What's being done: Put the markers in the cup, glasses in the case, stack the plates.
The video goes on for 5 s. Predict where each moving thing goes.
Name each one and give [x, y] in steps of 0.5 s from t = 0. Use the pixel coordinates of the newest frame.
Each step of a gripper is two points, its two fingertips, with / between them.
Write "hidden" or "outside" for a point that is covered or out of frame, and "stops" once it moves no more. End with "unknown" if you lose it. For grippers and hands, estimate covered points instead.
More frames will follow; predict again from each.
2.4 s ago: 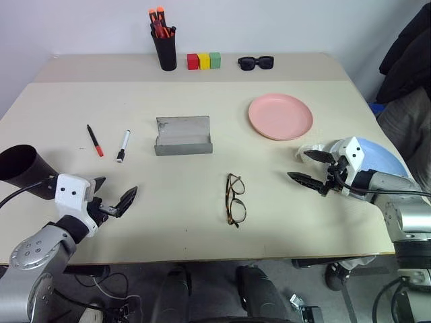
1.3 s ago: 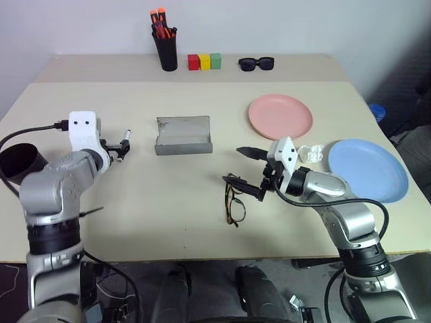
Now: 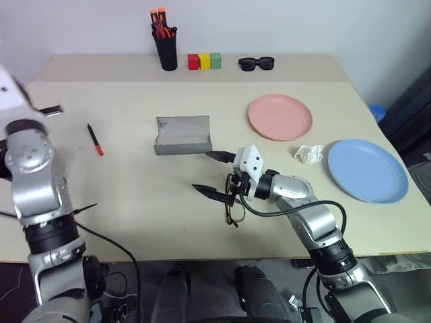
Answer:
black marker with red cap: [95, 140] [95, 140] [95, 140] [95, 140] [95, 140] hidden [95, 140] [82, 97] hidden hidden hidden
left gripper: [10, 91]/[15, 91] [1, 132]/[4, 132] [6, 150]/[10, 150] [11, 153]/[14, 152] [7, 113]/[32, 104] [75, 132]/[101, 127] [88, 143]/[97, 140] [80, 100]/[85, 98] [0, 146]/[3, 145] [8, 151]/[12, 150] [6, 141]/[23, 128]
right gripper: [205, 153]/[192, 184] [189, 147]/[176, 179] [184, 146]/[172, 178] [184, 145]/[171, 178] [184, 145]/[171, 178] [183, 145]/[170, 177] [186, 144]/[171, 175] [185, 145]/[170, 175] [187, 141]/[172, 172] [184, 142]/[170, 174] [184, 143]/[170, 174]

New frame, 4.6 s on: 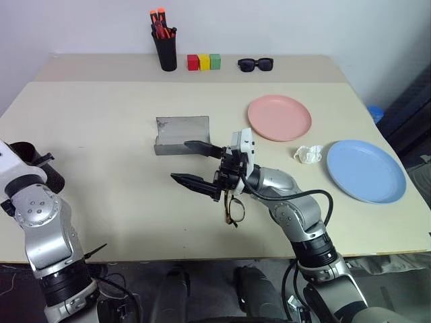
grey glasses case: [183, 136] [183, 136] [183, 136] [183, 136] [183, 136] [183, 148] [179, 183] stops
left gripper: [10, 152]/[14, 151] [4, 139]/[25, 123] [1, 145]/[15, 127] [131, 133]/[161, 140] [170, 145]/[184, 166] [176, 161]/[181, 166] [174, 196]/[175, 207] [165, 182]/[170, 199] [162, 227]/[167, 247] [161, 219]/[168, 238] [157, 213]/[166, 230]
right gripper: [184, 143]/[170, 174] [184, 143]/[170, 174] [184, 143]/[170, 174] [224, 145]/[213, 174] [270, 151]/[257, 178] [267, 155]/[255, 182] [249, 157]/[239, 187] [244, 200]/[234, 171] [238, 199]/[226, 177] [229, 200]/[224, 193] [229, 195]/[227, 192]

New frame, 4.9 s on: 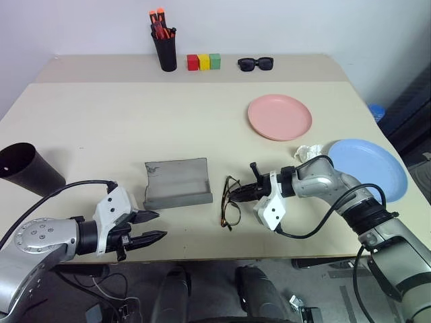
tortoiseshell eyeglasses: [231, 203] [223, 185] [182, 171] [178, 182] [179, 182] [175, 185] [173, 186] [172, 186] [171, 187] [173, 190] [176, 189]
left gripper: [160, 215]/[168, 233] [147, 205]/[157, 220] [128, 207]/[140, 220] [127, 208]/[140, 220] [130, 203]/[143, 215] [132, 203]/[145, 216] [131, 202]/[144, 214] [124, 201]/[137, 212] [121, 203]/[135, 214] [123, 197]/[137, 208] [143, 146]/[150, 150]
right gripper: [230, 199]/[228, 196] [225, 178]/[223, 175] [185, 163]/[183, 158] [185, 177]/[183, 173] [184, 178]/[183, 169] [175, 179]/[177, 157] [174, 178]/[181, 157] [174, 192]/[178, 164] [175, 199]/[178, 170] [179, 212]/[178, 181] [200, 203]/[200, 170]

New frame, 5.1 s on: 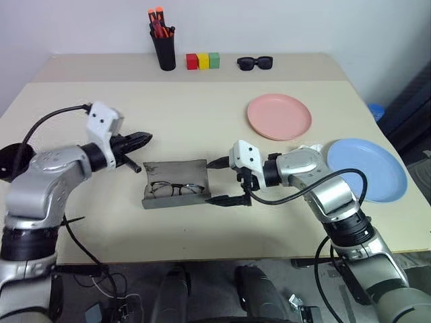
grey glasses case: [176, 184] [175, 188] [173, 202] stops
pink plate: [280, 117] [280, 117] [280, 117] [280, 117] [280, 117] [308, 89] [376, 157] [368, 169] stops
crumpled white tissue: [309, 154] [309, 154] [309, 154] hidden hidden [309, 154] [309, 154] [309, 154] [323, 157] [340, 161] [356, 165]
left gripper: [148, 134]/[153, 136] [178, 158]/[182, 161] [176, 182]/[178, 186] [176, 171]/[180, 174] [204, 178]/[207, 180] [215, 177]/[218, 180] [222, 181]/[226, 184] [217, 180]/[220, 183] stops
right gripper: [205, 201]/[205, 166] [238, 185]/[249, 156] [237, 176]/[249, 149] [245, 150]/[261, 126] [272, 140]/[277, 131] [297, 129]/[299, 121] [367, 188]/[369, 180] [308, 172]/[320, 152] [316, 171]/[326, 154] [334, 172]/[344, 157] [344, 172]/[367, 147]

